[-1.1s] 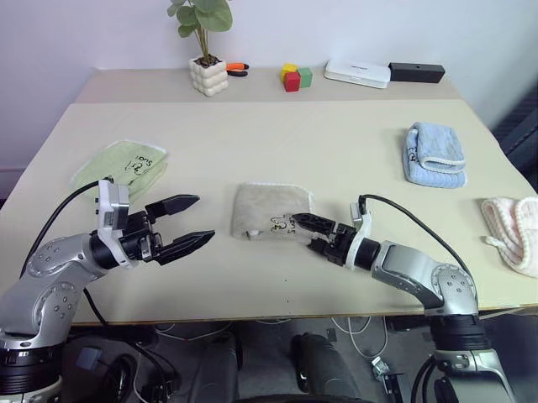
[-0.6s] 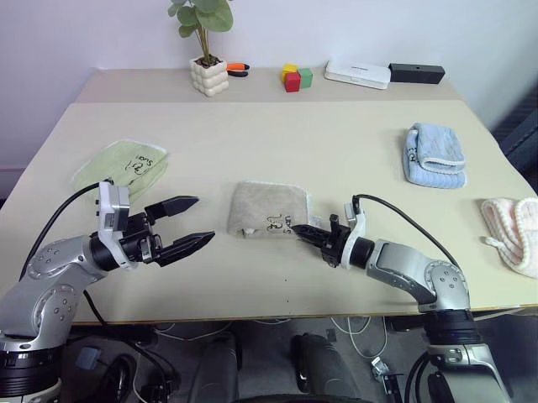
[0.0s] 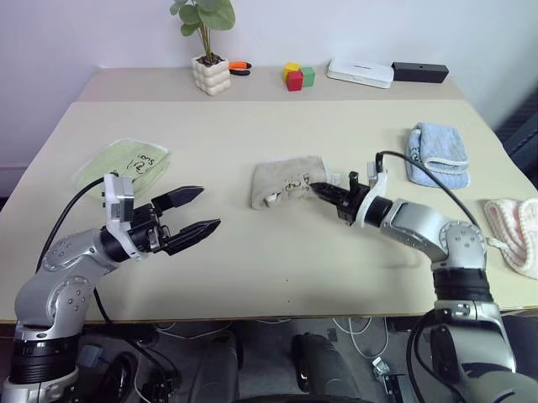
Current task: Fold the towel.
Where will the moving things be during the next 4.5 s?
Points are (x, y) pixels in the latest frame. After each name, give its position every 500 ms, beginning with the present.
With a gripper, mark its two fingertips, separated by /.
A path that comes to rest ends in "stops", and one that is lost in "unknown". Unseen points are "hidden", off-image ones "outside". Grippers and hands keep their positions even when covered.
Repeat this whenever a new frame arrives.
folded beige towel: (289, 181) (345, 155) (410, 136) (441, 134) (433, 135) (428, 132) stops
left gripper: (204, 189)/(221, 221) (208, 185)/(225, 217) (210, 183)/(227, 214) (209, 180)/(227, 211) (207, 178)/(225, 209) (207, 178)/(225, 209) (200, 179)/(221, 210) (191, 181)/(215, 211) (182, 186)/(207, 214) (182, 179)/(208, 207)
right gripper: (309, 186)/(312, 188) (356, 155)/(358, 159) (412, 133)/(413, 137) (434, 143)/(435, 147) (418, 141)/(420, 147) (408, 105)/(410, 124) (366, 111)/(361, 130) (320, 131)/(312, 155) (295, 145)/(286, 173) (307, 145)/(298, 174)

